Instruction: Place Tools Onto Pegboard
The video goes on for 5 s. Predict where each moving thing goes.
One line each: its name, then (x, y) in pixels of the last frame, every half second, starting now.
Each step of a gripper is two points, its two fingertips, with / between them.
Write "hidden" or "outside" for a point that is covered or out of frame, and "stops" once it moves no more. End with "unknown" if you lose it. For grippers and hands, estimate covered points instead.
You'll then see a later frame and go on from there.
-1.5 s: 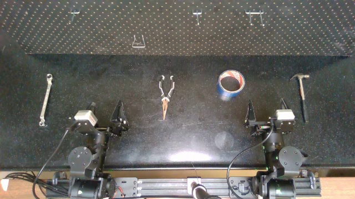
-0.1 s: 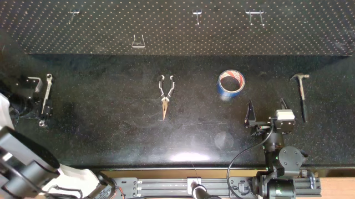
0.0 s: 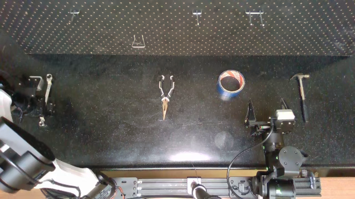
silver wrench: (46, 100) (55, 92) (64, 83) (69, 62) (76, 47) (77, 41) (83, 33) stops
left gripper: (44, 103)/(49, 102) (54, 96)/(58, 95) (63, 88)/(68, 88) (68, 64)/(72, 63) (74, 48)/(78, 46) (76, 42)/(80, 41) (72, 53)/(92, 51) (120, 103)/(140, 99) (157, 90)/(178, 88) stops

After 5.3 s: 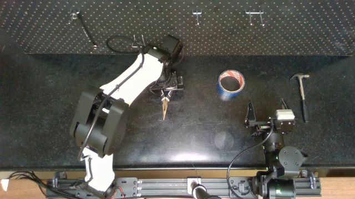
needle-nose pliers: (166, 96) (165, 96) (164, 96) (152, 73) (140, 50) (130, 36) (137, 38) stops
left gripper: (158, 90)/(175, 88) (159, 89)/(170, 88) (159, 88)/(170, 87) (145, 64)/(158, 62) (131, 40)/(147, 38) (119, 27)/(138, 23) (94, 58)/(124, 57) (90, 93)/(122, 94) (95, 99)/(126, 103) stops
right gripper: (250, 99)/(282, 98) (250, 99)/(282, 98) (250, 99)/(282, 98) (250, 99)/(282, 98) (250, 99)/(282, 98) (250, 99)/(282, 98) (250, 99)/(282, 98) (250, 99)/(282, 98) (250, 99)/(282, 98) (215, 87)/(234, 87) (212, 87)/(230, 87)

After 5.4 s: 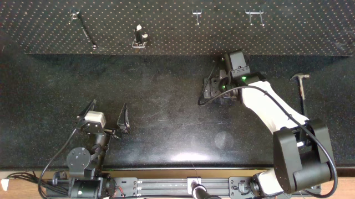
blue tape roll: (230, 84) (224, 79) (194, 47) (183, 28) (185, 24) (186, 21) (188, 20) (191, 23) (194, 23) (196, 23) (197, 23)
right gripper: (210, 87)/(227, 87) (211, 81)/(215, 80) (182, 49)/(185, 48) (170, 25)/(174, 24) (173, 19)/(176, 20) (173, 14)/(177, 15) (168, 16)/(180, 16) (182, 33)/(205, 33) (228, 62)/(249, 61) (274, 91)/(293, 90) (297, 102)/(307, 102)

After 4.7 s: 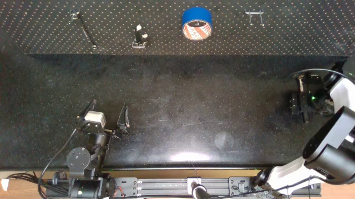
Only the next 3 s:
claw hammer: (302, 95) (301, 96) (279, 64) (257, 33) (253, 28) stops
right gripper: (292, 102)/(311, 102) (300, 102)/(305, 102) (277, 73)/(282, 73) (254, 44)/(259, 44) (253, 73)/(280, 72) (252, 95)/(285, 94) (252, 99)/(285, 98)

